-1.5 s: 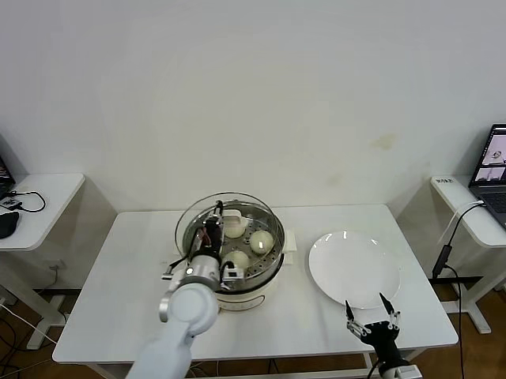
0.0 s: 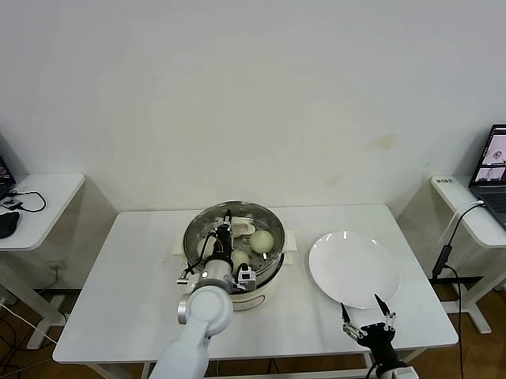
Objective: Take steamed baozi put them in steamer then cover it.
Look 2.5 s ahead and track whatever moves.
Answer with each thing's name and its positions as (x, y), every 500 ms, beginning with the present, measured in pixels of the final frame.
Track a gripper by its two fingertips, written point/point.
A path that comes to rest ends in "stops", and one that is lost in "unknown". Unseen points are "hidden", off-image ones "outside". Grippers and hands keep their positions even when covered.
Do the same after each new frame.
robot's left gripper: (231, 212)/(232, 215) (231, 207)/(233, 221) (218, 216)/(228, 239) (156, 257)/(193, 272) (126, 305)/(165, 305) (119, 321)/(157, 318)
robot's right gripper: (376, 295)/(344, 301) (375, 296)/(343, 302) (376, 297)/(343, 303) (372, 300)/(340, 307) (374, 305)/(341, 313) (373, 306)/(341, 313)

